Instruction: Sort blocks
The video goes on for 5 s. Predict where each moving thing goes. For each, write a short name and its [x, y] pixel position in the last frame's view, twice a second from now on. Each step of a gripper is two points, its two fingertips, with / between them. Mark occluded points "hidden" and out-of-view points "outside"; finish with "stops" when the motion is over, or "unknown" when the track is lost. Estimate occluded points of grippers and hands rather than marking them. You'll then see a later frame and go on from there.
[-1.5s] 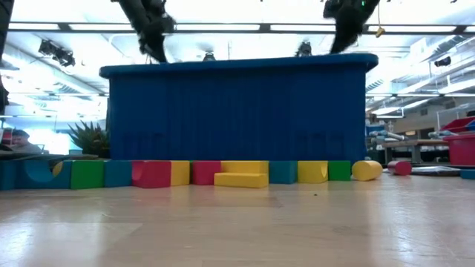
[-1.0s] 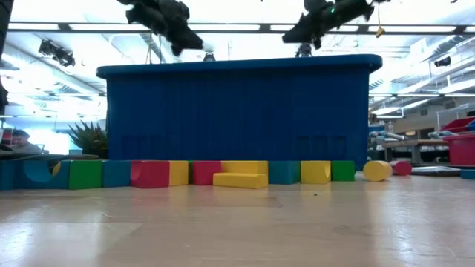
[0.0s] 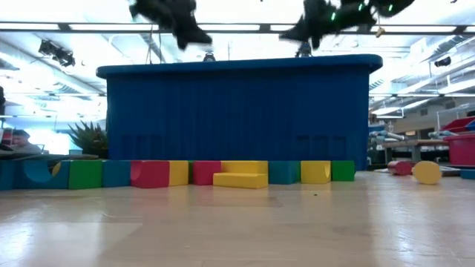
grey slotted divider sheet: [30, 156] [30, 156] [30, 156] [30, 156] [30, 156] [30, 156] [28, 156] [21, 154] [14, 152] [22, 137] [49, 104]
blue arch block: [42, 175] [42, 175] [42, 175] [42, 175] [42, 175] [42, 175] [43, 175] [47, 177] [51, 178] stops
green cube block: [86, 174] [86, 174] [86, 174] [86, 174] [86, 174] [86, 174] [88, 174] [97, 175] [106, 176] [112, 177] [113, 178]
yellow rectangular block: [177, 173] [177, 173] [177, 173] [177, 173] [177, 173] [177, 173] [177, 173] [181, 173] [184, 174] [193, 175] [199, 175]
red cube block: [206, 173] [206, 173] [206, 173] [206, 173] [206, 173] [206, 173] [207, 173] [209, 173] [212, 173] [223, 174] [235, 174]
flat yellow block: [240, 180] [240, 180] [240, 180] [240, 180] [240, 180] [240, 180] [241, 180] [241, 181] [242, 181] [253, 181] [266, 182]
yellow rectangular block: [244, 172] [244, 172] [244, 172] [244, 172] [244, 172] [244, 172] [244, 172] [245, 172] [245, 172] [252, 172] [261, 172]
right gripper: [279, 38]/[315, 50] [297, 23]/[322, 31] [314, 8]/[328, 12] [321, 1]/[335, 2] outside outside outside outside outside outside outside

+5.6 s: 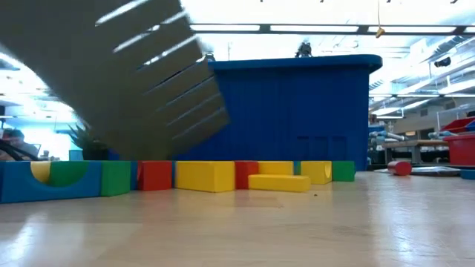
grey slotted divider sheet: [115, 65] [224, 47] [253, 24] [270, 9] [262, 5] [249, 4] [241, 3] [249, 2] hidden [243, 1] hidden
blue arch block: [50, 182] [38, 182] stops
green cube block: [114, 178] [104, 180] stops
red arch block: [154, 175] [143, 176] stops
yellow rectangular block: [205, 177] [251, 188] stops
red cube block: [245, 175] hidden [407, 179] stops
green rectangular block: hidden [417, 192] [450, 197] stops

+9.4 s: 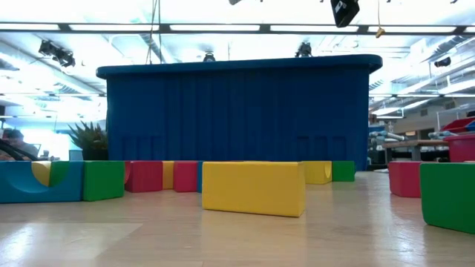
grey slotted divider sheet: [235, 1] [235, 1] [236, 1] [235, 6] [231, 20] [227, 33] [220, 40] [213, 45] [215, 53] [219, 62] [223, 71]

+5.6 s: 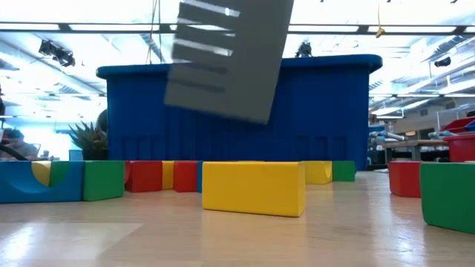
grey slotted divider sheet: [232, 46] [276, 7] [263, 7] [257, 5] [250, 6] [253, 7] [262, 7] [271, 8] [294, 7] [325, 5] [336, 6]

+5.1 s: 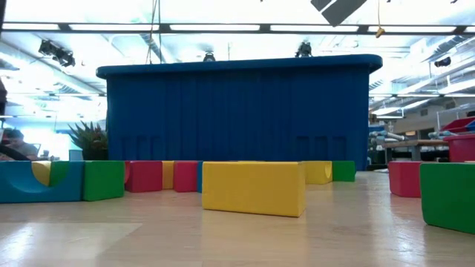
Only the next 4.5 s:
large blue plastic bin: [238, 116] [238, 116] [238, 116] [235, 108] [231, 100] [229, 94] [232, 97] [227, 95] stops
grey slotted divider sheet: [338, 6] [343, 4] [348, 3] [349, 3] [351, 4] stops
left gripper: outside outside [201, 59]/[194, 41] [212, 59]/[206, 46] [223, 58]/[217, 51] [239, 60]/[233, 57] [273, 70]/[266, 66] [295, 53]/[286, 56] [284, 29]/[254, 41] [228, 15]/[192, 21]

